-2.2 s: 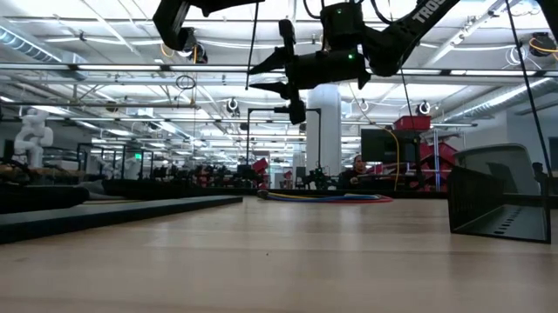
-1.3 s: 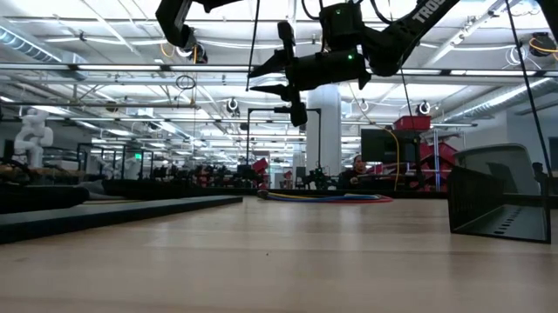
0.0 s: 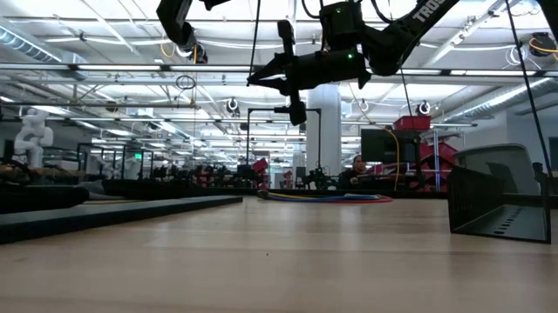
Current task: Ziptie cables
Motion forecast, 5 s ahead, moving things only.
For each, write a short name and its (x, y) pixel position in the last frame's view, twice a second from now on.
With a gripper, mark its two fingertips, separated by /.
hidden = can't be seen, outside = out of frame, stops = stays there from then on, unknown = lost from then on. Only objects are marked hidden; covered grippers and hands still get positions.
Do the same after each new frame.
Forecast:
black zip tie: (255, 30) (256, 30) (256, 28) hidden hidden hidden hidden (237, 57) (245, 34) (252, 15) (253, 19)
robot's left gripper: outside outside outside outside outside outside (243, 9)/(243, 9) (255, 10)/(255, 10) outside stops
robot's right gripper: (248, 80)/(248, 82) (248, 79)/(248, 81) (248, 77)/(248, 79) (247, 76)/(247, 76) (248, 82)/(248, 82) (251, 65)/(251, 65) (259, 63)/(259, 66) (252, 75)/(254, 90) (247, 72)/(248, 89) (246, 64)/(246, 80) (250, 66)/(250, 81)

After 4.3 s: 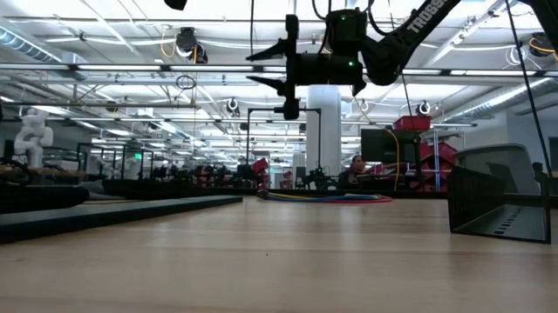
robot's right gripper: (246, 60)/(246, 76) (253, 72)/(253, 88) (246, 60)/(245, 76) (245, 61)/(245, 71) (245, 64)/(245, 67) (246, 65)/(246, 68) (243, 58)/(243, 58) (248, 39)/(248, 39) (251, 21)/(251, 21) (241, 20)/(241, 20) (250, 21)/(250, 21)

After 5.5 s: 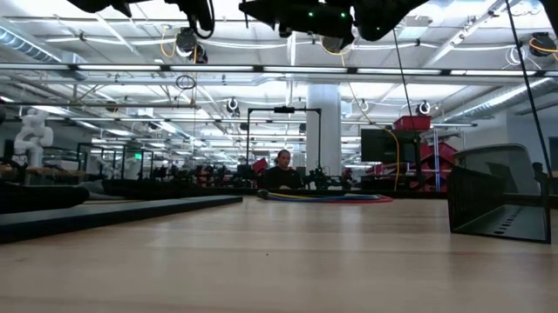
robot's right gripper: (239, 5)/(239, 5) outside outside outside outside stops

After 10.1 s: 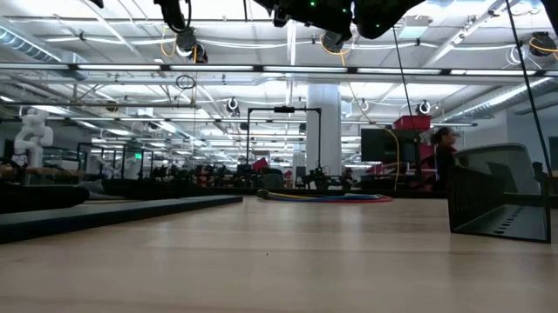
black zip tie: (245, 3) (240, 3) (239, 3) (238, 3) (238, 3) (239, 3) (239, 5) (241, 9) (249, 57) hidden hidden
robot's left gripper: outside outside outside outside outside outside outside outside outside outside (221, 46)/(218, 50)
robot's right gripper: outside outside outside outside outside outside outside outside outside outside (244, 12)/(244, 12)

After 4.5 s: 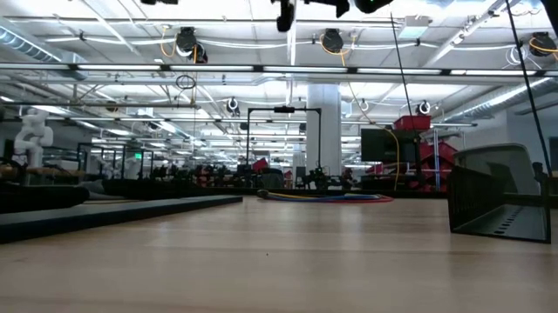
black zip tie: hidden hidden hidden (228, 10) (231, 17) (233, 22) (230, 21) (234, 19) (234, 13) (235, 9) (235, 7)
robot's left gripper: outside (221, 46)/(218, 50) outside (213, 7)/(212, 10) (215, 4)/(215, 5) outside/(217, 0) (222, 22)/(213, 37) (232, 41)/(222, 55) (227, 26)/(220, 39) (233, 21)/(225, 35) (231, 19)/(226, 28)
robot's right gripper: outside (244, 12)/(244, 12) (244, 10)/(244, 15) (242, 12)/(242, 12) (240, 9)/(240, 10) (238, 7)/(238, 7) (238, 8)/(238, 8) (236, 5)/(236, 5) outside stops

